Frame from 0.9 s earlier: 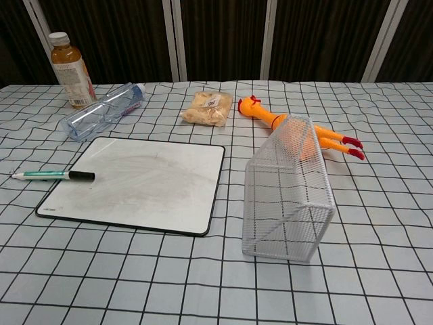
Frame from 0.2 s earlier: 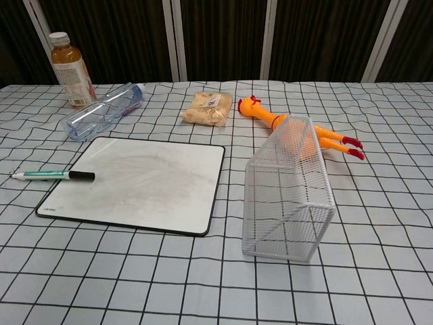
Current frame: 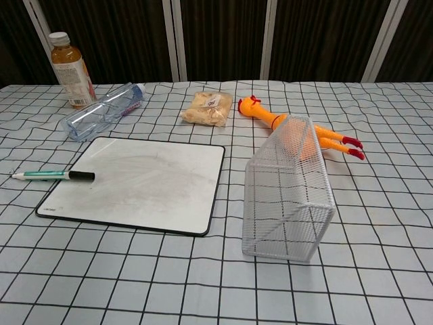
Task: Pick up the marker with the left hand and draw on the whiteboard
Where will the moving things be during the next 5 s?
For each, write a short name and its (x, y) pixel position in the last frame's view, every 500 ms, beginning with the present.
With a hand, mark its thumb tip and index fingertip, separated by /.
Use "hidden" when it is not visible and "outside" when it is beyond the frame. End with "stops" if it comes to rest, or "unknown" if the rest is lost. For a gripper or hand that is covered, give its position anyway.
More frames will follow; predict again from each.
green and white marker with black cap: (54, 176) (54, 176) (60, 173) (66, 174) (68, 179) (70, 178) (71, 178) (73, 171) (102, 141) (151, 131) (172, 139)
left robot hand: outside (0, 162)/(2, 147) (48, 169)/(53, 162) (55, 170)/(61, 159) (61, 172)/(69, 153) (70, 183)/(80, 162) (76, 187)/(84, 170) (81, 178)/(83, 166) (109, 144)/(106, 132) (156, 134)/(151, 122) (178, 142)/(172, 131)

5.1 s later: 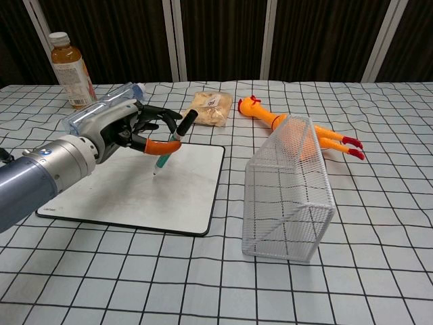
green and white marker with black cap: (175, 142) (162, 147) (143, 133) (153, 100) (187, 125) (195, 131) (187, 143) (156, 155) (126, 121) (86, 97) (49, 144)
left robot hand: (181, 144)/(175, 133) (169, 149)/(165, 139) (150, 135)/(145, 124) (159, 99)/(153, 88) (194, 125)/(187, 115) (202, 131)/(195, 122) (195, 143)/(189, 133) (166, 156)/(160, 146) (134, 119)/(127, 108) (95, 99)/(90, 86) (56, 150)/(55, 137)

